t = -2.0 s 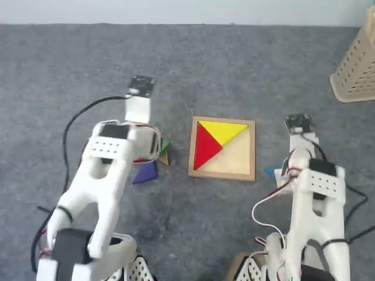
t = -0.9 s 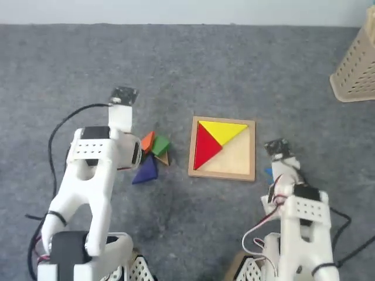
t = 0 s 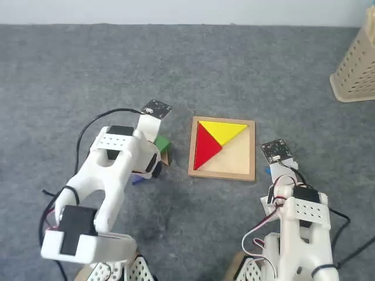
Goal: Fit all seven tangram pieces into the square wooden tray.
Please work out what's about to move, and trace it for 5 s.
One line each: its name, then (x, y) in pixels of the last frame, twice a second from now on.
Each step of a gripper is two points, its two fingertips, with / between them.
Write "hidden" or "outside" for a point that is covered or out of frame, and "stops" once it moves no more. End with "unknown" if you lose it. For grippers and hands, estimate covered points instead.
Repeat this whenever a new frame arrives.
square wooden tray: (222, 148) (222, 148) (222, 148) (222, 148) (222, 148) (222, 148) (222, 148) (222, 148) (221, 149) (217, 151) (214, 153)
green square: (161, 145) (161, 145) (161, 145) (161, 144) (161, 145) (157, 151) (154, 156) hidden hidden hidden hidden
left gripper: (138, 164)/(156, 174) (138, 164)/(156, 173) (139, 164)/(157, 174) (140, 161)/(157, 169) (144, 151)/(161, 157) (142, 138)/(160, 141) (146, 136)/(163, 139) (173, 153)/(187, 160) (178, 162)/(190, 169) (173, 163)/(183, 168) (169, 158)/(182, 161)
right gripper: (284, 196)/(277, 198) (284, 196)/(277, 198) (284, 196)/(277, 198) (284, 196)/(277, 198) (284, 196)/(277, 198) (284, 196)/(277, 198) (284, 196)/(277, 198) (284, 196)/(277, 198) (284, 196)/(277, 198) (284, 196)/(277, 198) (281, 184)/(274, 186)

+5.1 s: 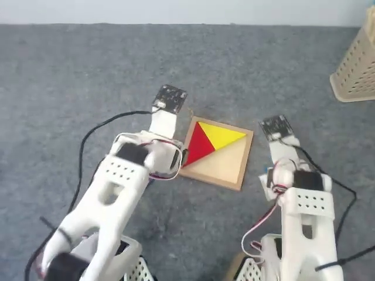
large red triangle: (198, 146) (198, 146) (198, 146) (198, 146) (198, 146) (198, 146) (198, 147) (195, 150) (197, 153) stops
left gripper: (169, 155)/(185, 157) (148, 144)/(165, 144) (133, 140)/(150, 139) (117, 136)/(135, 134) (115, 136)/(133, 134) (115, 136)/(133, 135) (116, 136)/(134, 135) (117, 136)/(134, 135) (120, 137)/(138, 136) (123, 138)/(141, 139) (126, 144)/(144, 148)
right gripper: (280, 176)/(273, 178) (265, 158)/(258, 160) (258, 150)/(251, 152) (251, 142)/(244, 143) (249, 143)/(242, 144) (248, 146)/(241, 146) (242, 150)/(235, 150) (246, 147)/(239, 149) (247, 146)/(240, 148) (251, 145)/(244, 147) (274, 173)/(267, 175)

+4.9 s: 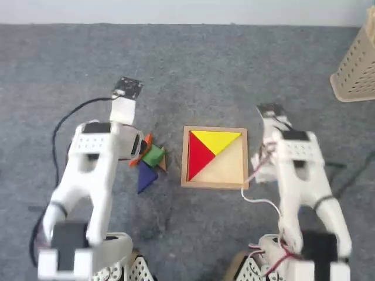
orange parallelogram: (141, 150) (139, 148) (136, 145) (134, 144) (131, 142) (125, 139) (136, 131) hidden hidden hidden hidden
left gripper: (125, 145)/(143, 148) (129, 144)/(145, 150) (127, 136)/(143, 142) (128, 136)/(146, 143) (125, 140)/(141, 147) (120, 137)/(134, 142) (133, 129)/(145, 134) (176, 140)/(188, 146) (208, 158)/(218, 168) (211, 161)/(220, 173) (209, 155)/(218, 168)
right gripper: (272, 169)/(265, 170) (281, 186)/(274, 188) (285, 193)/(278, 194) stops

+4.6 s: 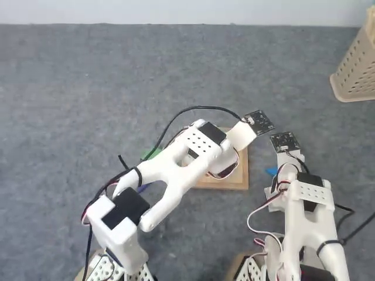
orange parallelogram: hidden hidden (220, 166) (223, 170) (223, 171) hidden hidden (214, 172) (214, 172) (210, 172) (204, 173)
left gripper: (211, 161)/(220, 174) (208, 154)/(218, 166) (207, 150)/(217, 161) (211, 158)/(220, 167) (214, 159)/(223, 170) (214, 167)/(223, 179) (209, 165)/(218, 176) (182, 150)/(193, 158) (126, 135)/(140, 134) (120, 132)/(132, 131) (117, 131)/(129, 129)
right gripper: (285, 193)/(278, 194) (285, 193)/(278, 194) (285, 193)/(278, 194) (285, 193)/(278, 194) (285, 193)/(278, 194) (285, 193)/(278, 194) (285, 193)/(278, 194) (283, 190)/(276, 192) (267, 177)/(260, 180) (239, 169)/(233, 172) (221, 167)/(214, 171)

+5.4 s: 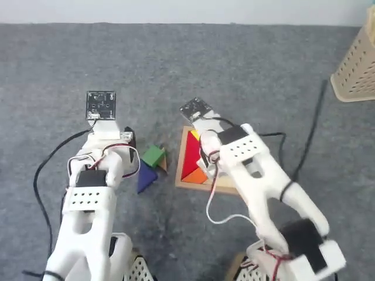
left gripper: (117, 131)/(129, 129) (113, 138)/(124, 136) (96, 140)/(106, 137) (67, 140)/(76, 135) (56, 145)/(64, 140) (47, 149)/(55, 143) (47, 149)/(56, 143) (48, 149)/(56, 143) (48, 149)/(56, 143) (50, 148)/(58, 142) (51, 147)/(59, 141)
right gripper: (219, 167)/(212, 170) (241, 162)/(234, 165) (240, 157)/(233, 160) (197, 153)/(189, 158) (178, 150)/(168, 157) (162, 149)/(151, 157) (160, 152)/(148, 160) (158, 155)/(145, 163) (158, 158)/(146, 165) (162, 161)/(150, 166) (164, 155)/(152, 160)

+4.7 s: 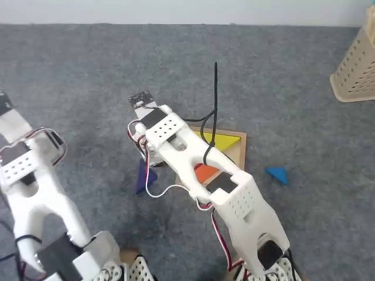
square wooden tray: (211, 160) (211, 160) (211, 160) (212, 160) (215, 160) (219, 161) stops
large red triangle: (194, 156) (194, 156) (194, 156) (195, 156) (198, 157) (202, 158) stops
large yellow triangle: (214, 142) (214, 142) (214, 142) (215, 142) (217, 142) (221, 142) stops
orange parallelogram: (201, 174) (201, 174) (201, 174) (203, 174) (206, 174) (211, 175) stops
small brown triangle: hidden (166, 152) hidden (168, 157) (169, 159) (169, 161) (167, 161) (167, 161) (169, 159) (175, 152) hidden
left gripper: (51, 147)/(59, 141) (51, 147)/(59, 141) (51, 147)/(59, 141) (51, 147)/(59, 141) (51, 147)/(59, 141) (51, 147)/(59, 141) (51, 147)/(59, 141) (51, 147)/(59, 141) (51, 147)/(59, 141) (56, 150)/(64, 144) (79, 164)/(88, 160)
right gripper: (164, 162)/(152, 166) (164, 150)/(151, 155) (164, 145)/(150, 150) (169, 150)/(155, 154) (173, 153)/(160, 157) (175, 161)/(162, 165) (173, 164)/(161, 169) (172, 163)/(161, 167) (174, 159)/(163, 164) (187, 152)/(177, 158) (223, 157)/(219, 167)

